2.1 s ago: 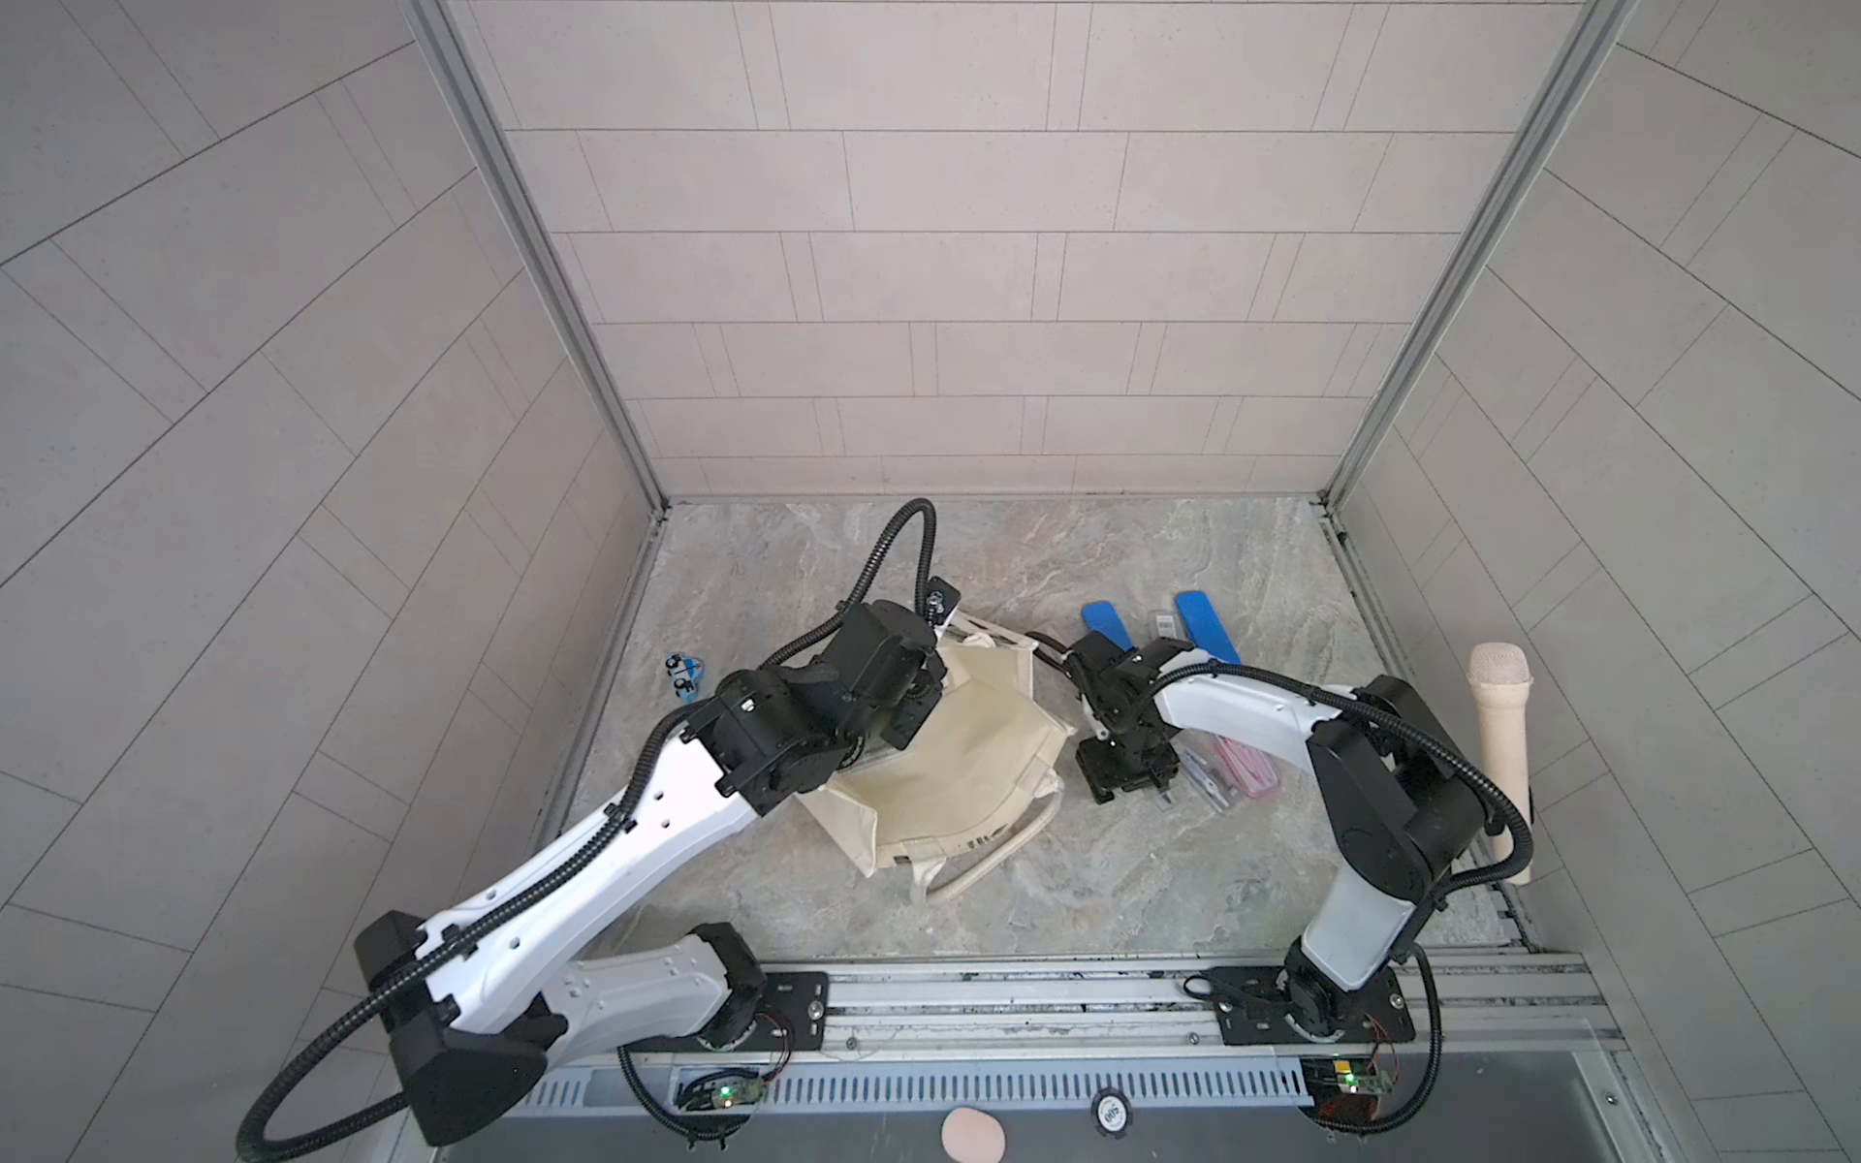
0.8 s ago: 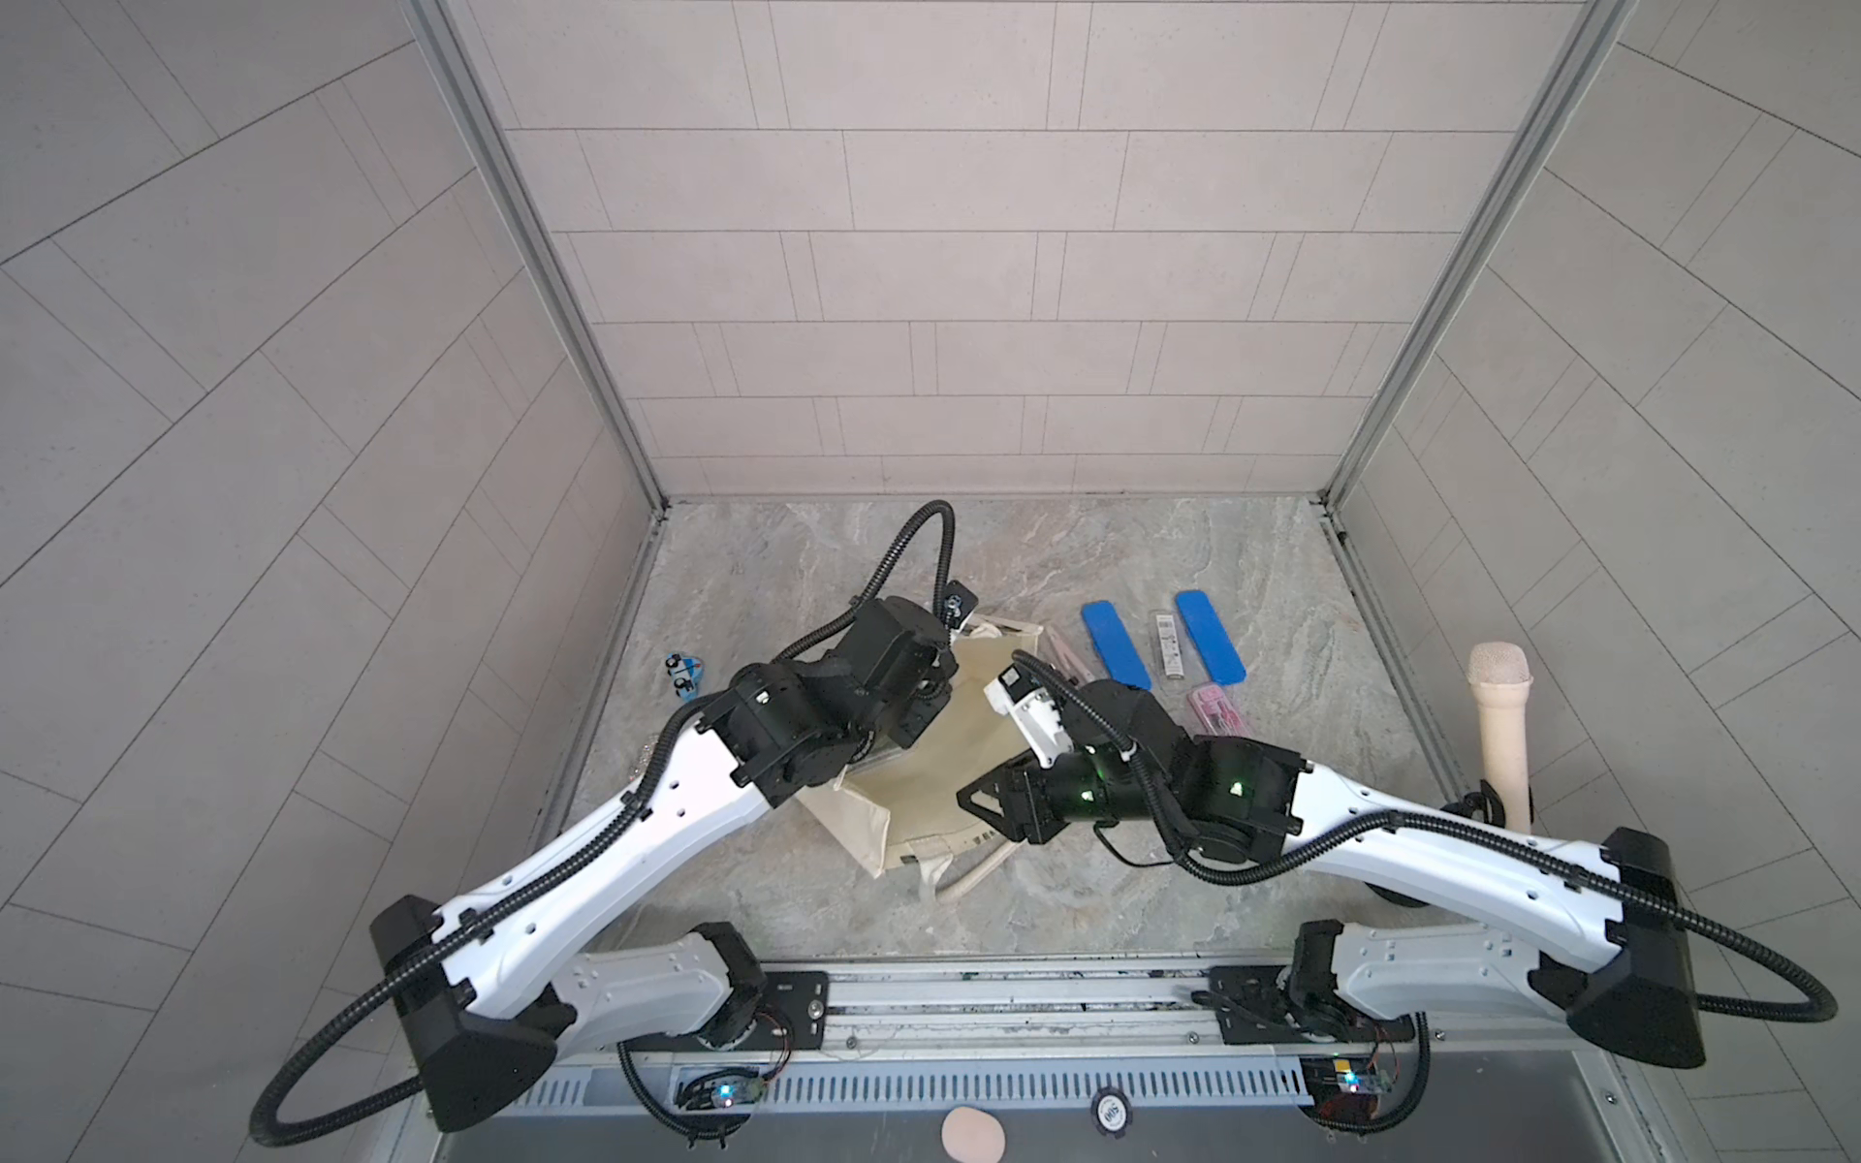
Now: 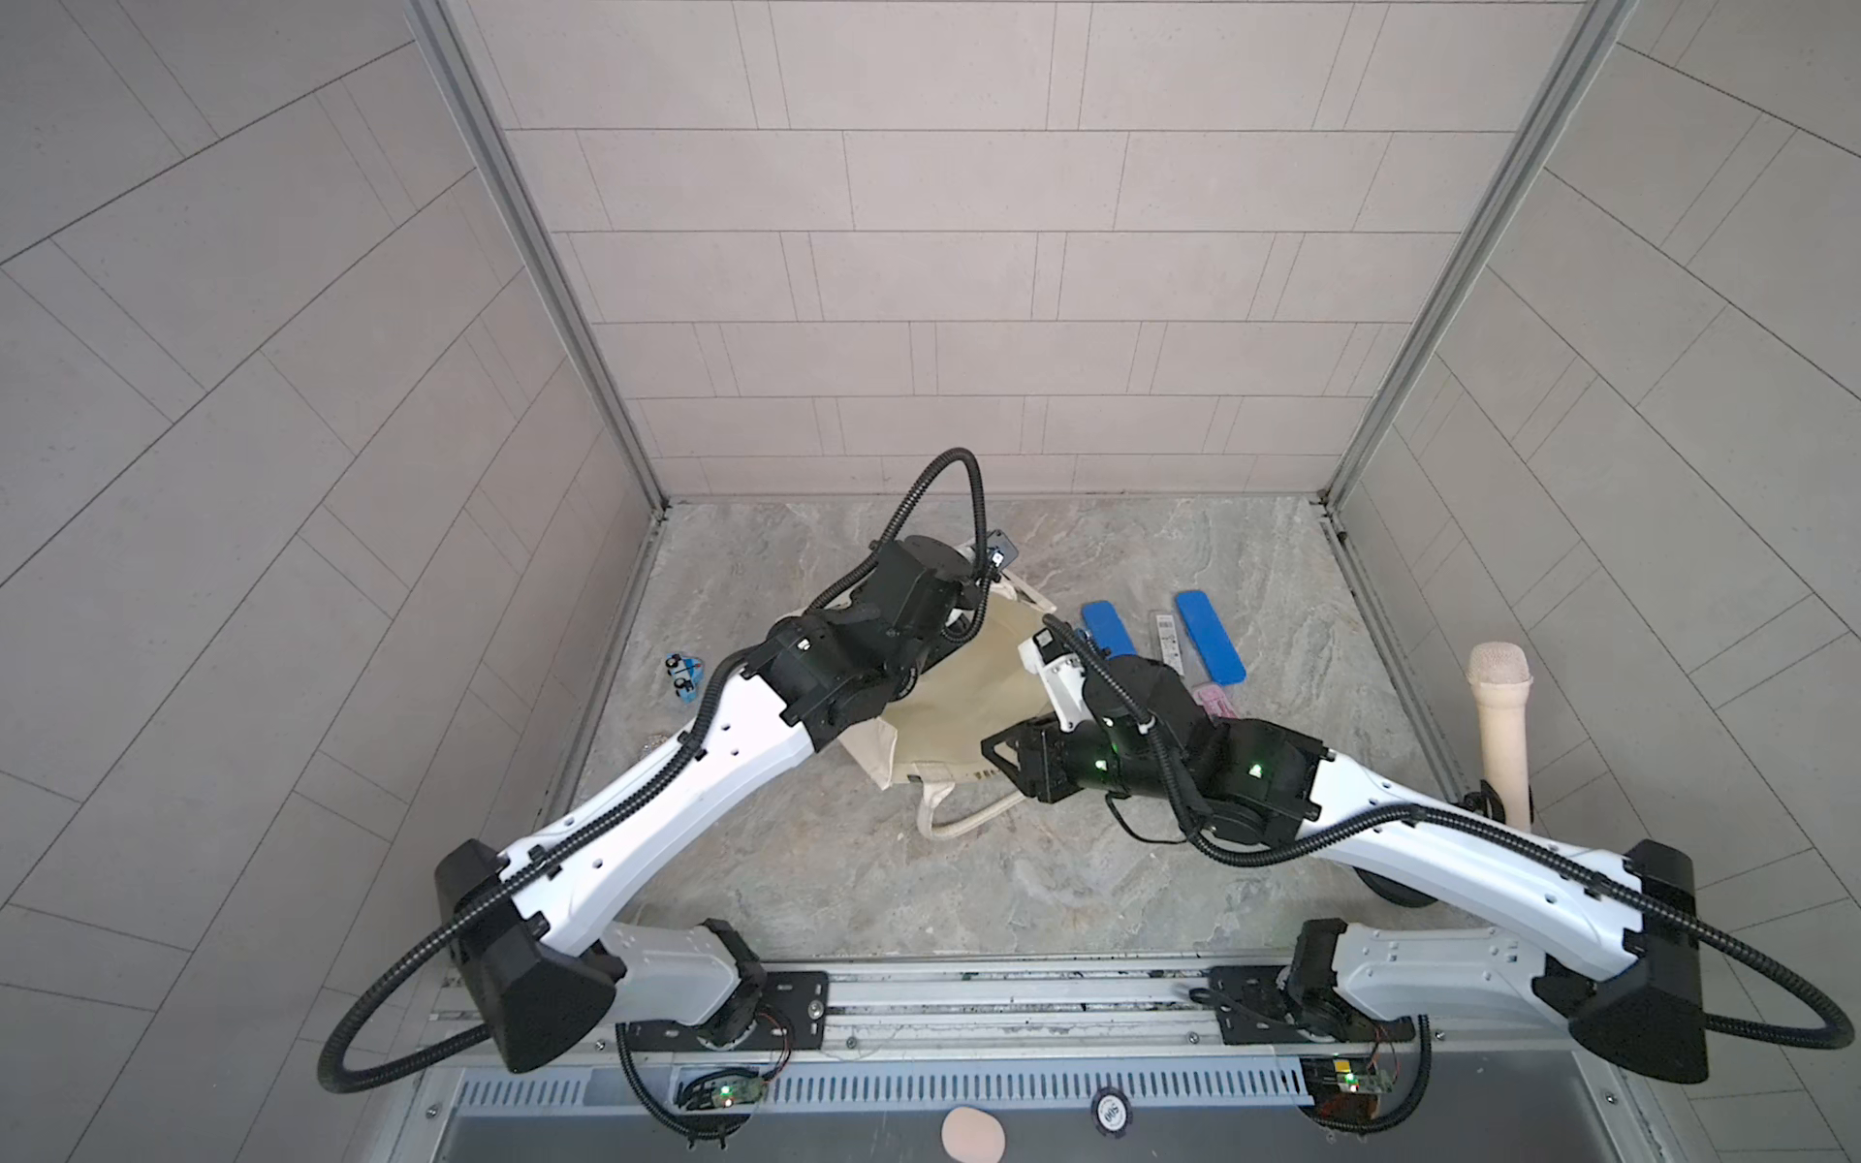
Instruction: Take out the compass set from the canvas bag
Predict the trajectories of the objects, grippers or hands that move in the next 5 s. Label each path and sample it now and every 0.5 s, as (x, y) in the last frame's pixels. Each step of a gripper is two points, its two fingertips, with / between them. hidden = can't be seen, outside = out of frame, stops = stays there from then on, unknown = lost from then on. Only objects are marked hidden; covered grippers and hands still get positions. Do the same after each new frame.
cream canvas bag: (948, 686) (945, 718) (954, 724) (951, 735) (949, 745) (942, 744) (930, 744) (928, 741) stops
left gripper: (957, 631)/(968, 619) (936, 718)/(948, 707) (939, 715)/(951, 704) (933, 724)/(944, 713) (926, 734)/(938, 722) (919, 753)/(930, 741) (904, 776)/(916, 765) (901, 785)/(913, 773) (904, 782)/(916, 770) stops
right gripper: (983, 747)/(1032, 794) (954, 800)/(986, 834) (942, 802)/(968, 843) (934, 783)/(958, 822) (926, 763)/(947, 801) (919, 747)/(936, 785) (913, 747)/(928, 782) (907, 744)/(922, 779) (907, 733)/(919, 768) stops

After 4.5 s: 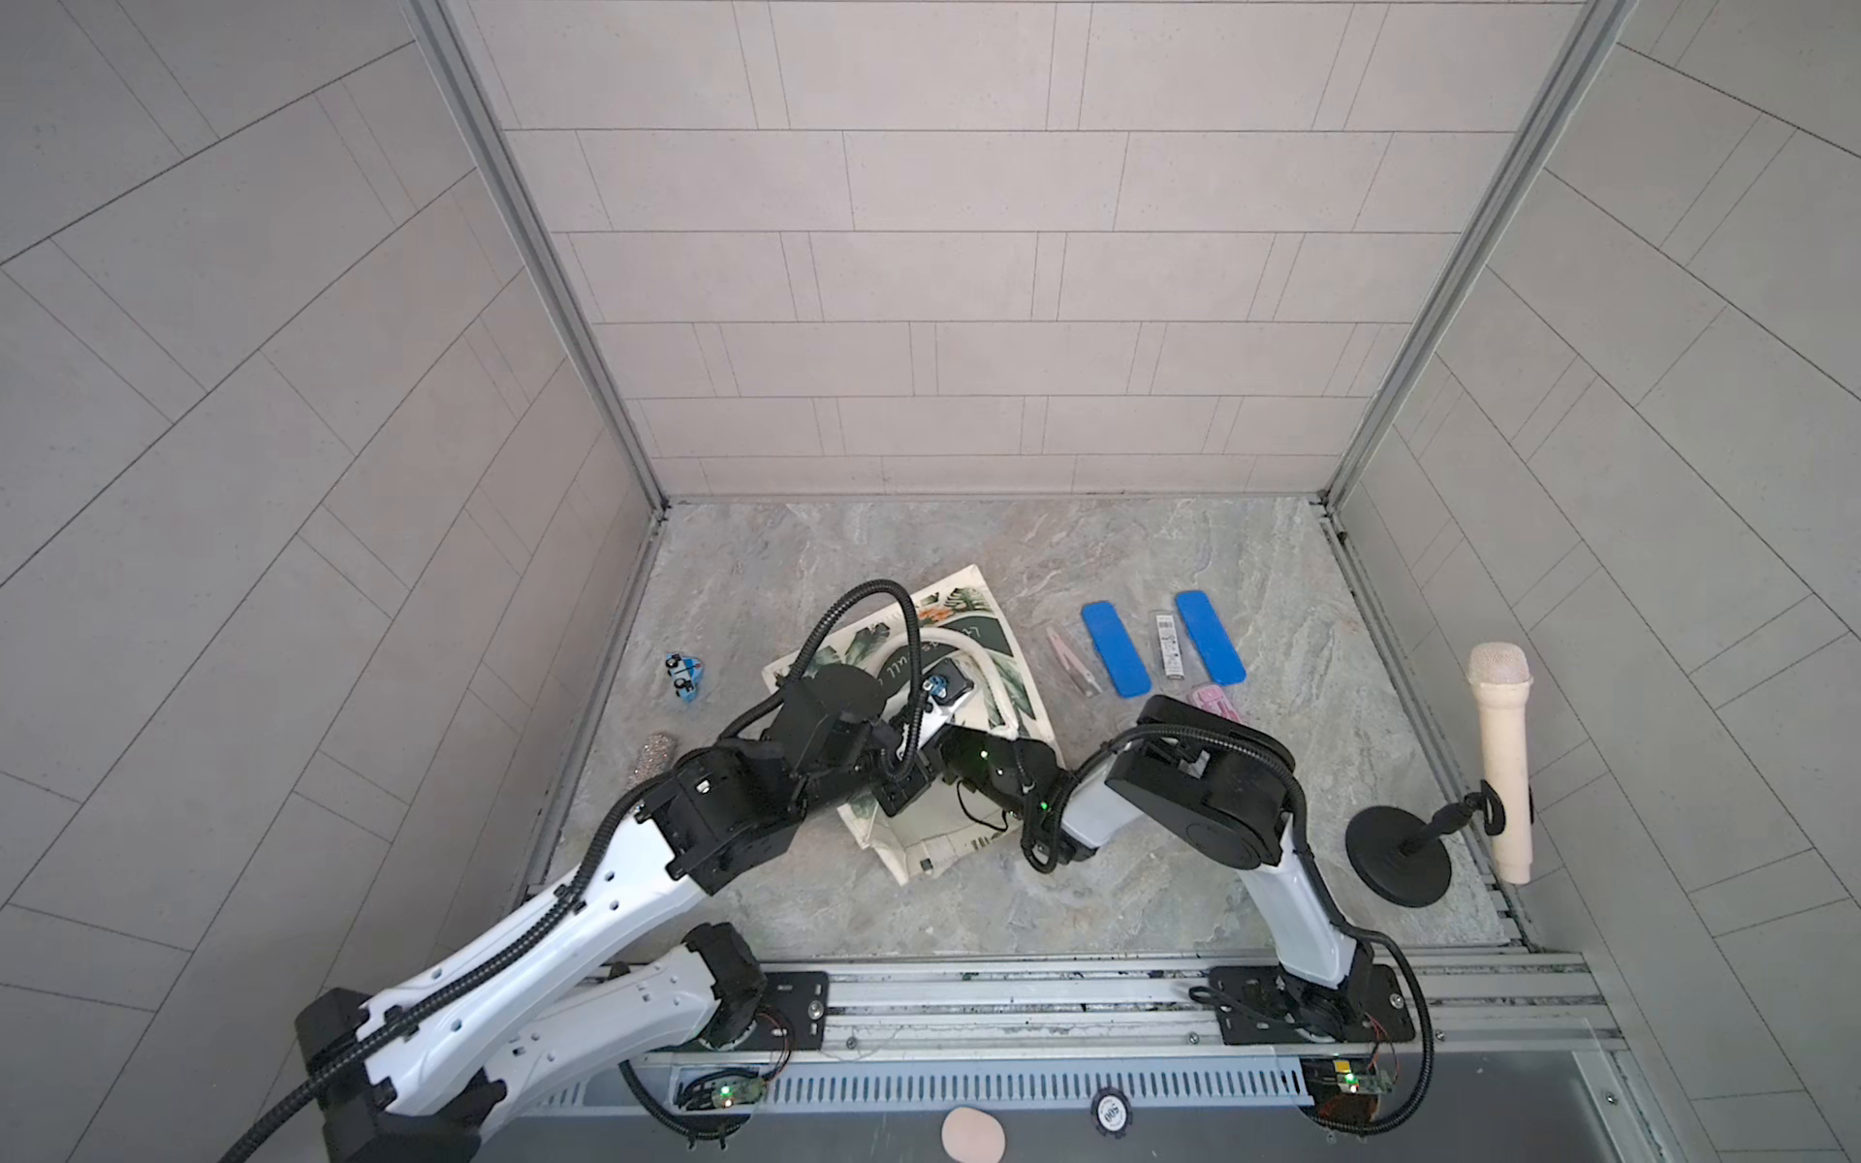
right gripper: (910, 733)/(919, 768) (912, 729)/(917, 766) (913, 725)/(916, 763) (916, 717)/(916, 752) (910, 709)/(910, 741) (910, 707)/(910, 739) (910, 709)/(910, 741) (916, 704)/(919, 736) (927, 698)/(933, 730) stops

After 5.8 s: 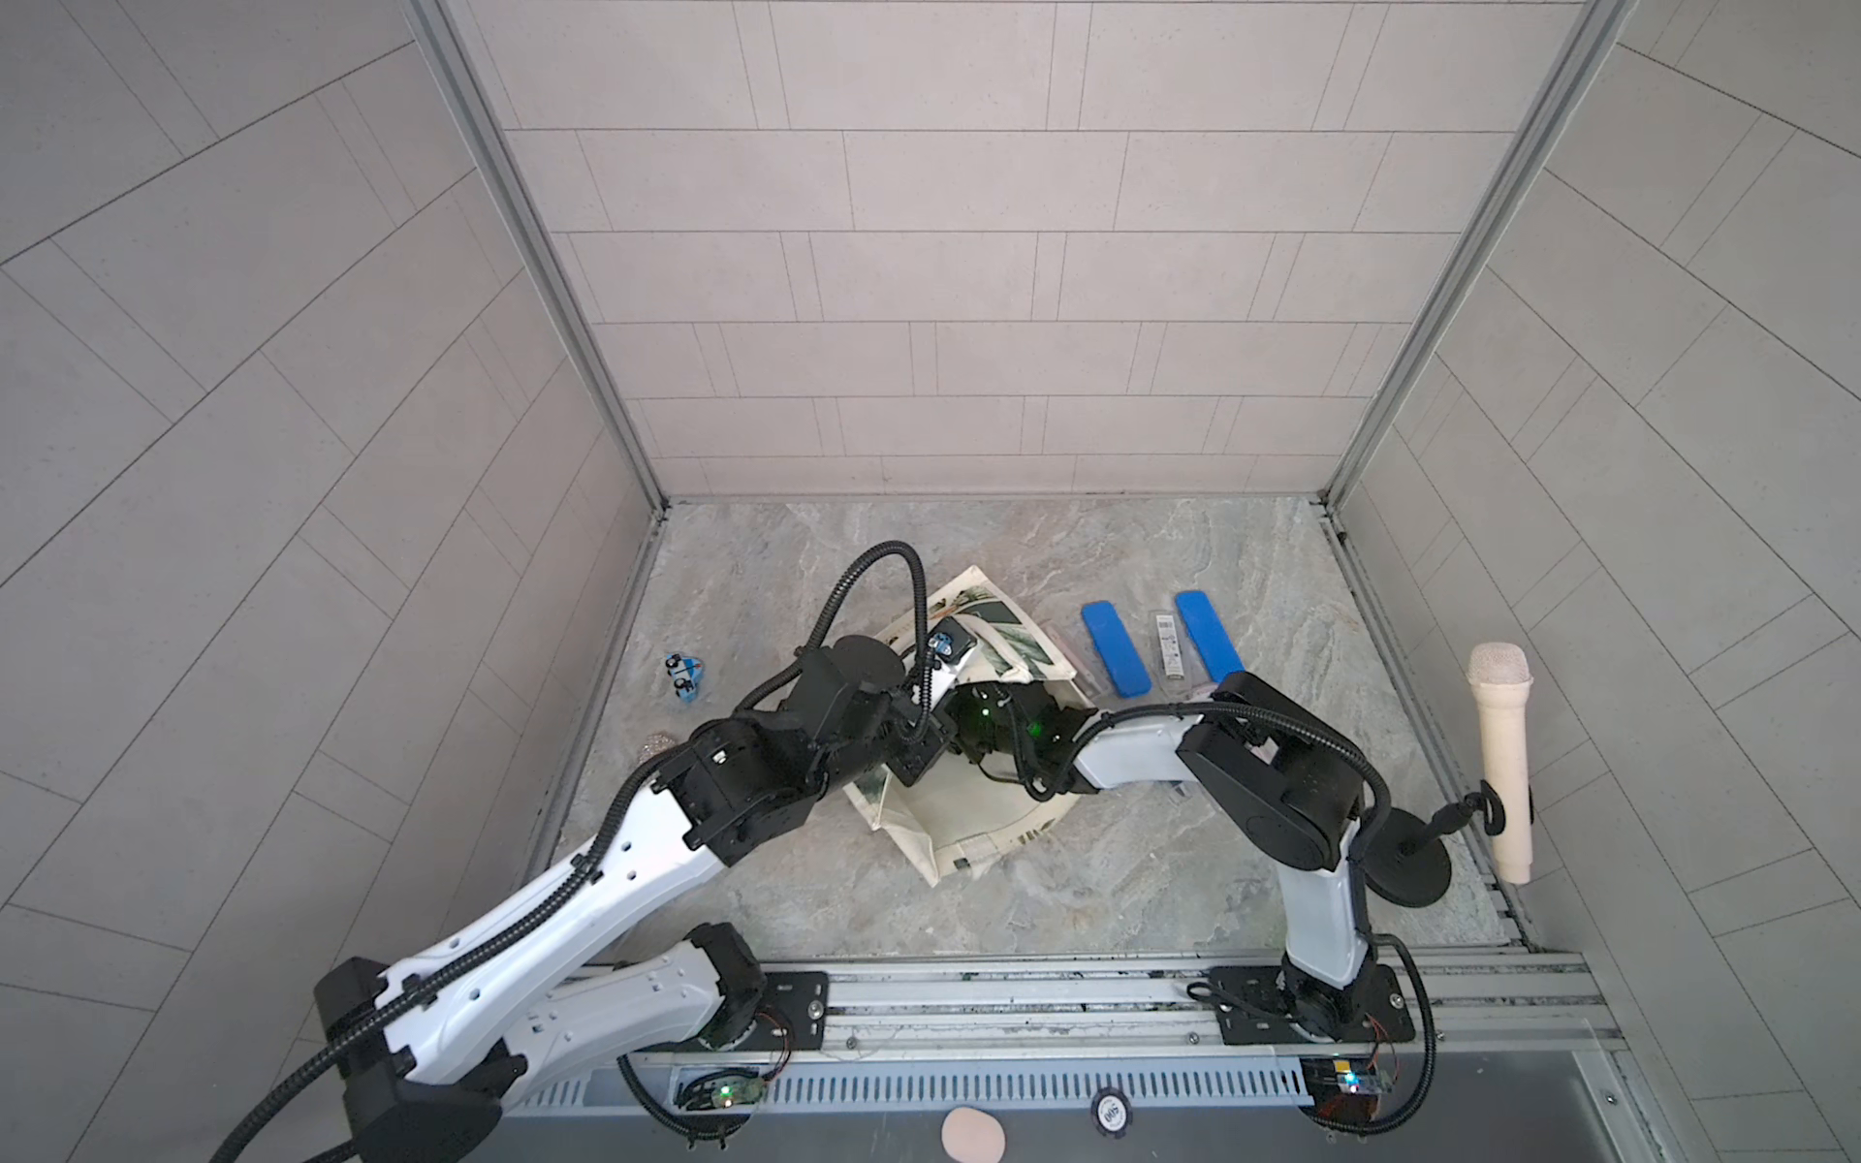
cream canvas bag: (957, 727) (959, 735) (957, 730) (925, 740) (911, 765) (913, 775) (913, 770) (916, 750) (913, 660) (905, 702) (917, 716)
clear greenish compass case: hidden (945, 770) (1029, 741) (1127, 756) (1132, 788) (1092, 785) (1085, 768) (1085, 768) (1085, 768) hidden hidden
left gripper: (919, 753)/(930, 741) (931, 728)/(943, 716) (936, 718)/(948, 707) (901, 706)/(913, 694) (876, 718)/(887, 706) (873, 727)/(884, 715) (875, 727)/(887, 715) (893, 701)/(904, 689) (898, 622)/(910, 611) (919, 695)/(931, 683) (934, 715)/(946, 704)
right gripper: (928, 709)/(930, 727) (942, 724)/(947, 739) (1032, 709)/(1038, 724) (1136, 726)/(1140, 741) (1138, 757)/(1145, 770) (1103, 753)/(1114, 766) (1105, 736)/(1128, 759) (1120, 709)/(1146, 736) (1058, 698)/(1088, 724) (990, 737)/(1015, 765) (932, 742)/(955, 771)

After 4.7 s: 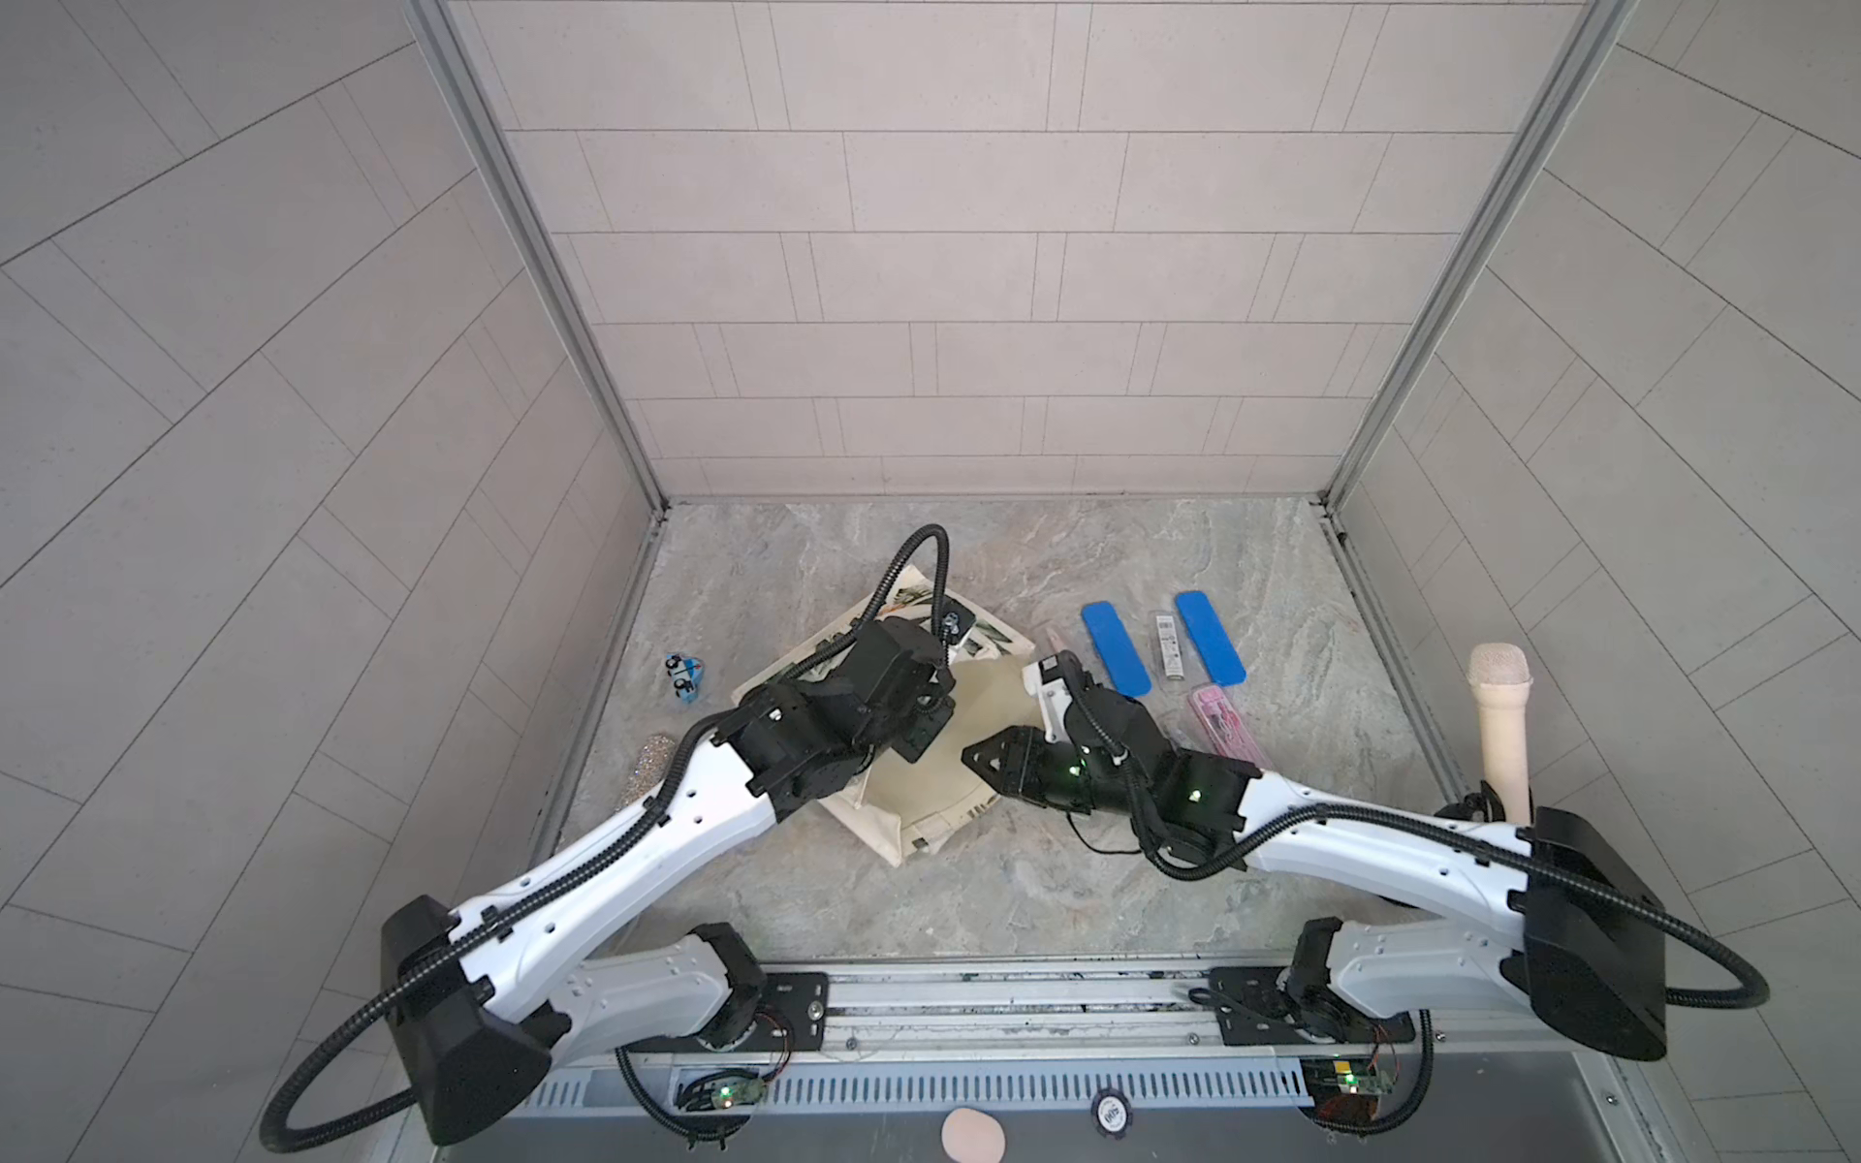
cream canvas bag: (901, 718) (924, 717) (935, 727) (943, 737) (944, 736) (942, 747) (944, 748) (954, 750) (958, 745) (946, 732) (936, 715)
clear greenish compass case: hidden hidden hidden hidden hidden hidden hidden hidden hidden (916, 721) (1014, 687)
left gripper: (928, 724)/(939, 712) (936, 713)/(947, 701) (932, 718)/(944, 706) (927, 729)/(939, 717) (924, 738)/(935, 726) (918, 749)/(930, 737) (916, 756)/(928, 744) (914, 757)/(926, 745) (914, 748)/(926, 737) (936, 707)/(947, 696) (933, 684)/(944, 673)
right gripper: (963, 753)/(986, 782) (918, 741)/(943, 772) (906, 751)/(935, 789) (915, 744)/(941, 779) (924, 741)/(946, 776) (919, 735)/(937, 770) (920, 720)/(928, 754) (921, 719)/(926, 745) (920, 722)/(923, 739) (927, 711)/(930, 725) (1010, 682)/(1014, 695)

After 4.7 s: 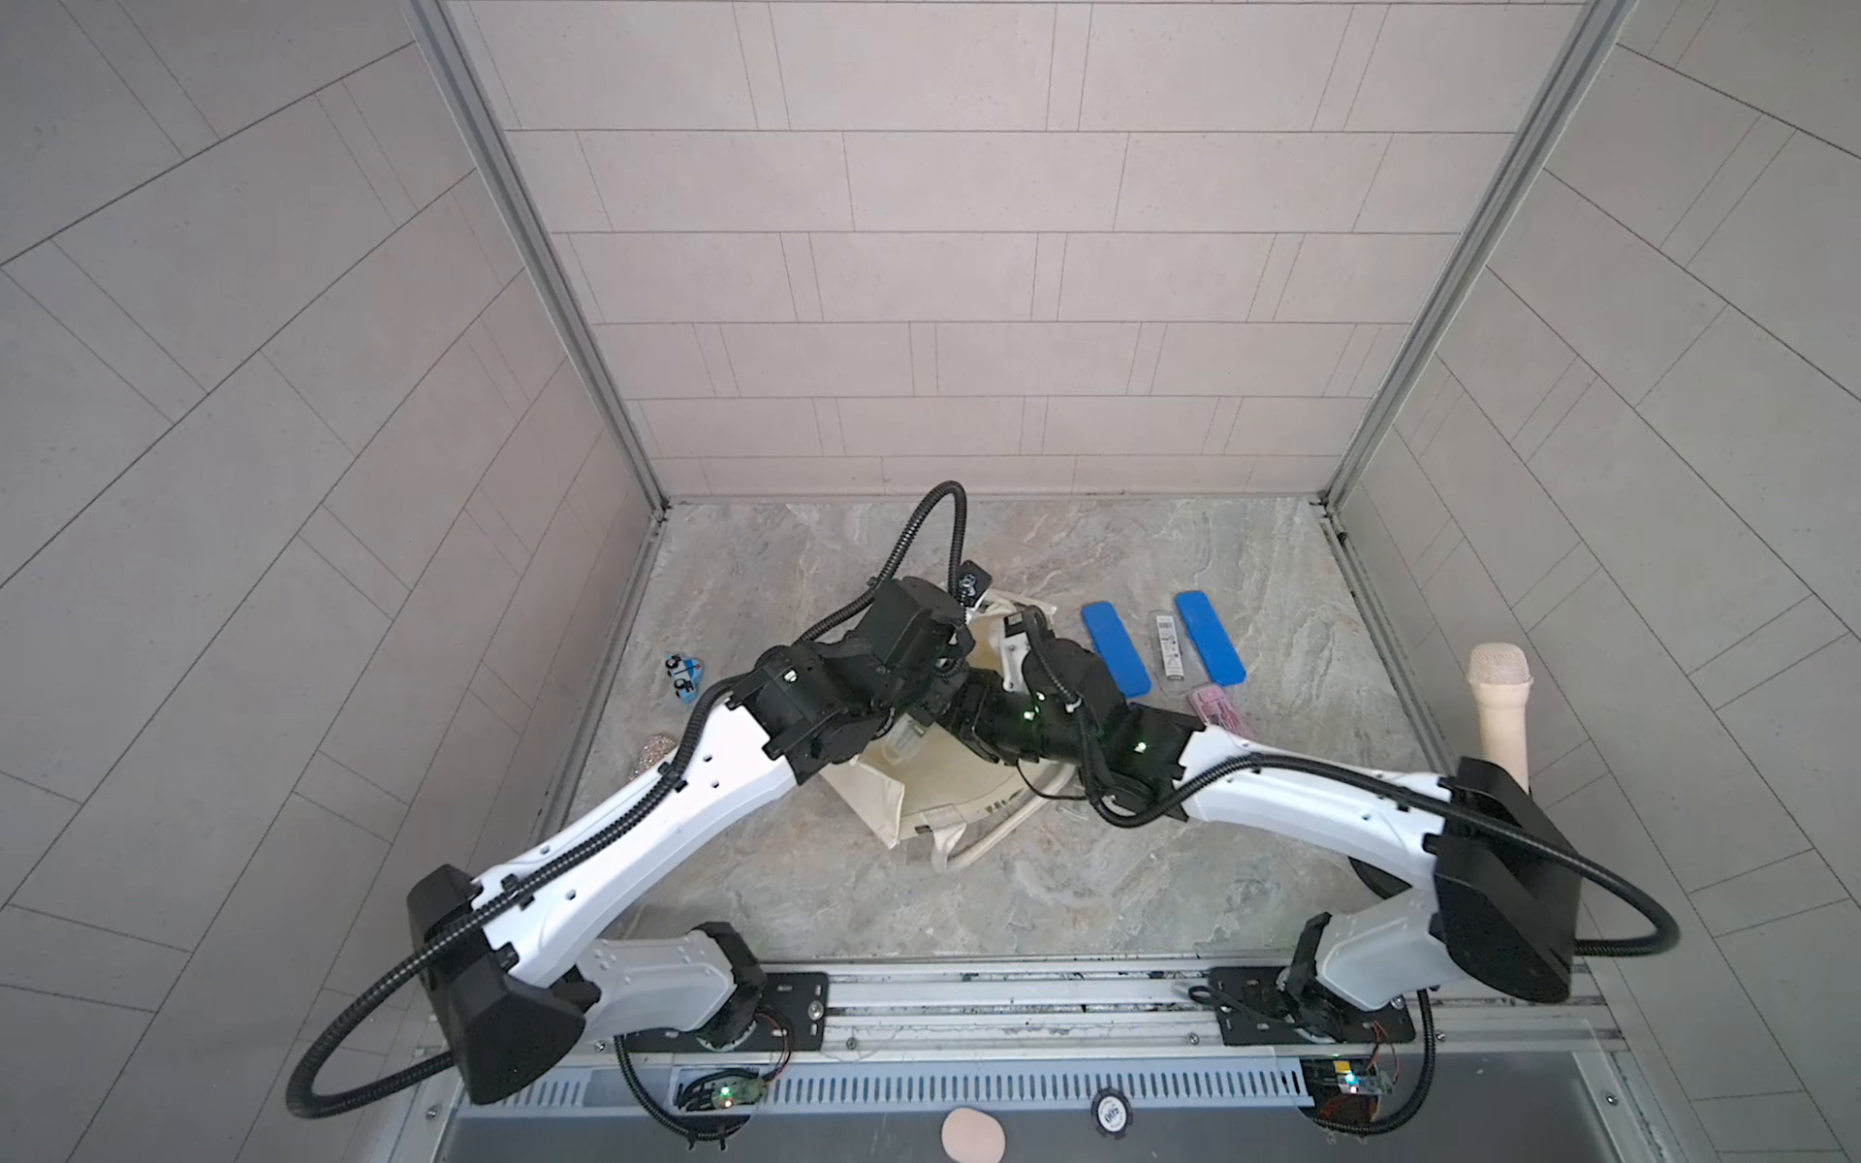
cream canvas bag: (936, 724) (936, 707) (874, 668) (829, 638) (831, 632) (860, 608) (887, 590) (920, 602) (900, 608) (875, 616) (875, 616)
clear greenish compass case: (916, 721) (1099, 657) (1104, 684) (1090, 709) (1035, 724) stops
left gripper: (942, 692)/(954, 680) (925, 677)/(936, 666) (854, 642)/(861, 629) (800, 612)/(803, 598) (794, 594)/(794, 580) (801, 562)/(803, 551) (815, 536)/(818, 527) (857, 539)/(860, 530) (842, 556)/(839, 546) (823, 569)/(778, 544) (790, 638)/(759, 599)
right gripper: (930, 701)/(933, 715) (1079, 666)/(1085, 677) (1094, 674)/(1101, 686) (1084, 688)/(1097, 697) (1020, 714)/(1051, 713) (1047, 700)/(1067, 718) (1082, 698)/(1094, 732) (1125, 721)/(1137, 759) stops

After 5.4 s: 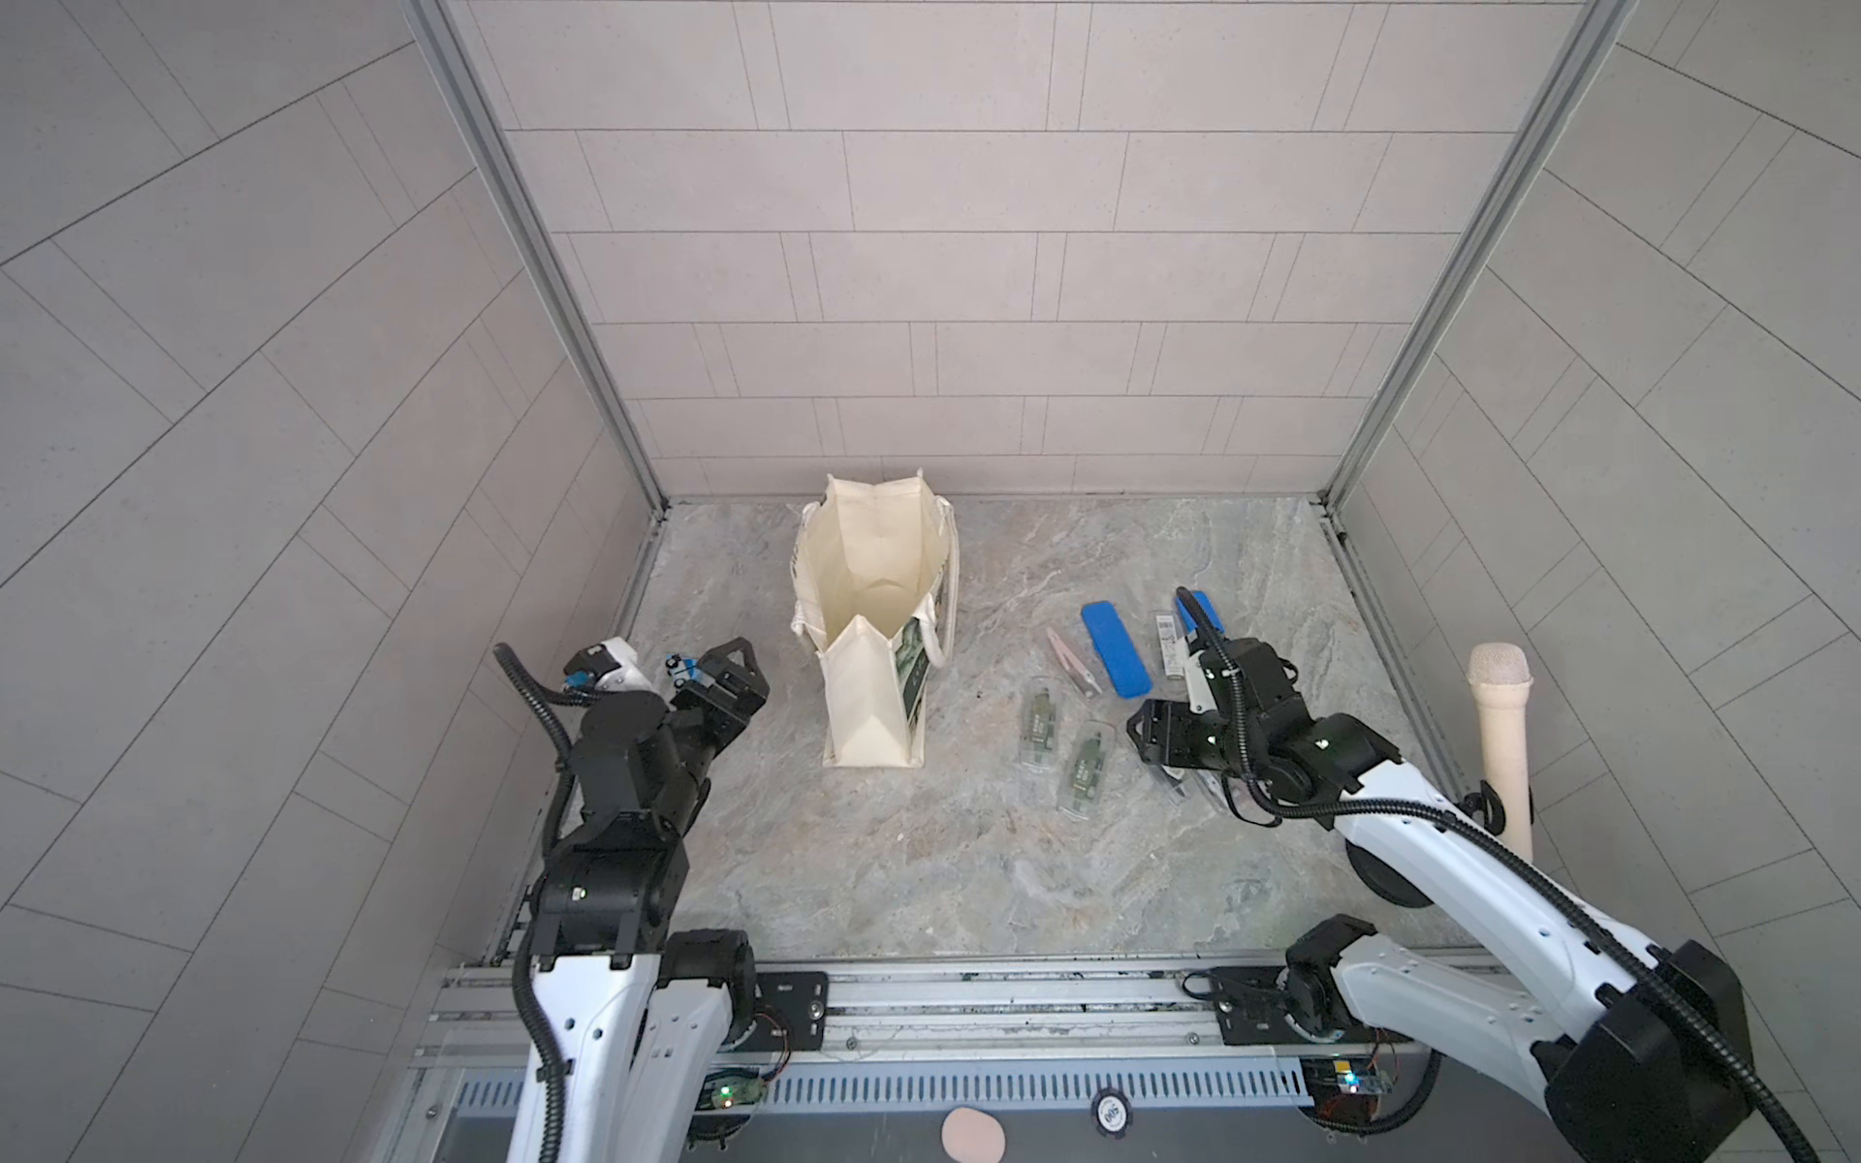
left gripper: (765, 689)/(744, 640) (730, 754)/(688, 693) (743, 754)/(695, 697) (764, 749)/(722, 696) (778, 734)/(746, 684) (793, 707)/(771, 660) (807, 689)/(791, 640) stops
right gripper: (1131, 724)/(1143, 762) (1183, 708)/(1192, 751) (1236, 714)/(1299, 739) (1241, 707)/(1345, 718) (1219, 678)/(1315, 681) (1195, 652)/(1282, 645) stops

